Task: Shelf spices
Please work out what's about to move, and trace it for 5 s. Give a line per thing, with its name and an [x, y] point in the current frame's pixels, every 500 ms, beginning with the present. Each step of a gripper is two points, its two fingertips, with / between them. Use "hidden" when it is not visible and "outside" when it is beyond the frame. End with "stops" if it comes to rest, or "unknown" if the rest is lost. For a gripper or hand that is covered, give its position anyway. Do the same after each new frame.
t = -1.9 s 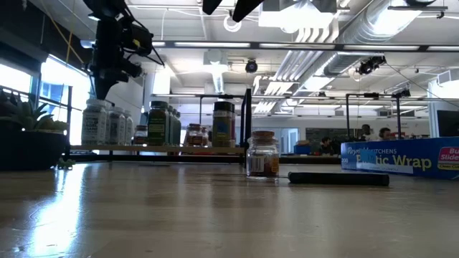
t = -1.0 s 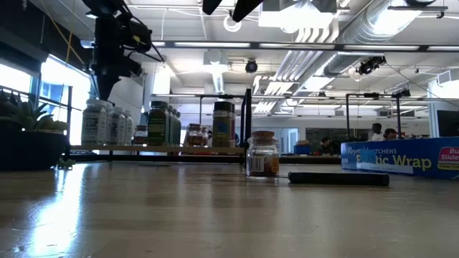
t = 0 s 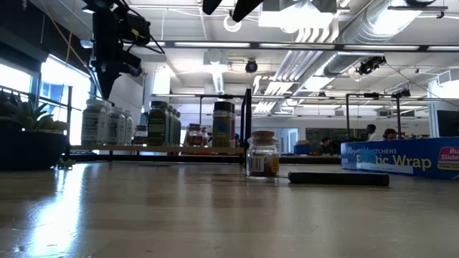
robot's left gripper: [106, 99]/[106, 99] [99, 102]/[99, 102] [106, 104]/[106, 104] [109, 104]/[109, 104] [118, 85]/[118, 85] [110, 48]/[110, 48] [108, 82]/[109, 82] [108, 99]/[111, 100] [108, 100]/[112, 101] [107, 103]/[110, 104] [110, 100]/[114, 102]
robot's right gripper: [207, 15]/[233, 22] [207, 15]/[233, 22] [207, 15]/[233, 22] [207, 15]/[233, 21] [207, 15]/[233, 21] [180, 23]/[207, 29] [160, 17]/[190, 27] [160, 17]/[189, 28] stops

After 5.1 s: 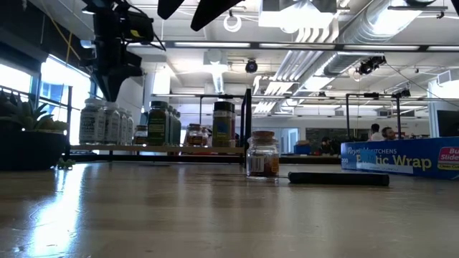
robot's left gripper: [110, 100]/[113, 101] [109, 96]/[112, 96] [115, 105]/[116, 106] [119, 105]/[120, 106] [122, 105]/[123, 105] [142, 83]/[142, 83] [142, 102]/[142, 102] [136, 117]/[136, 117] [128, 119]/[128, 119] [127, 118]/[127, 118] [132, 112]/[132, 112]
robot's right gripper: [163, 19]/[192, 30] [163, 20]/[192, 31] [164, 21]/[193, 31] [164, 20]/[193, 31] [164, 20]/[193, 31] [159, 17]/[189, 29] [167, 49]/[192, 52] [180, 73]/[196, 68] stops

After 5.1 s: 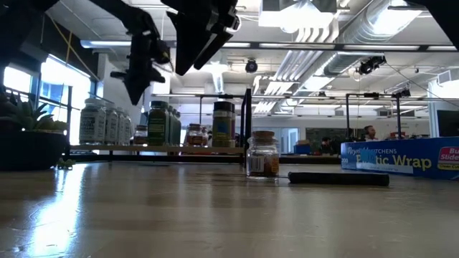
robot's left gripper: [134, 105]/[134, 105] [137, 63]/[137, 63] [92, 76]/[92, 76] [79, 101]/[79, 101] [89, 102]/[89, 102] [97, 102]/[97, 102] [107, 103]/[107, 103] [125, 105]/[125, 105] [121, 114]/[121, 114] stops
robot's right gripper: [180, 74]/[195, 69] [182, 75]/[197, 69] [177, 69]/[193, 65] [173, 64]/[191, 62] stops

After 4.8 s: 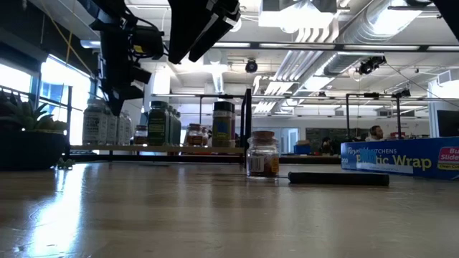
robot's left gripper: [117, 114]/[117, 114] [133, 95]/[133, 95] [134, 107]/[134, 107] [130, 112]/[130, 112] [131, 112]/[131, 112] [139, 108]/[139, 108] [127, 99]/[127, 99] [115, 98]/[115, 98] [115, 100]/[115, 100] [117, 104]/[117, 104] [116, 105]/[116, 105]

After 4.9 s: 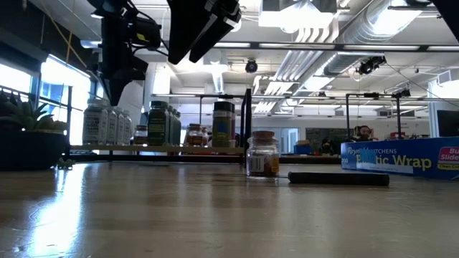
robot's left gripper: [115, 105]/[115, 105] [118, 104]/[118, 104] [130, 81]/[130, 81] [127, 82]/[127, 82] [130, 105]/[130, 105] [129, 110]/[129, 110] [125, 111]/[125, 111] stops

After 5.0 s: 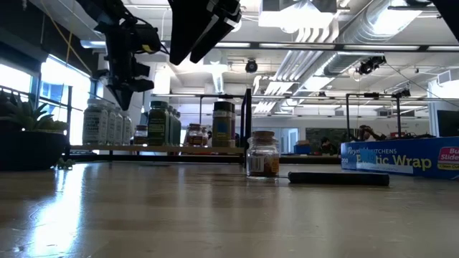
robot's left gripper: [126, 109]/[126, 109] [121, 95]/[121, 95] [111, 105]/[111, 105] [114, 106]/[114, 106] [114, 103]/[114, 103] [114, 100]/[114, 100] [114, 106]/[114, 106] [116, 104]/[116, 104] [123, 102]/[123, 102] [126, 106]/[126, 106] [122, 108]/[122, 108]

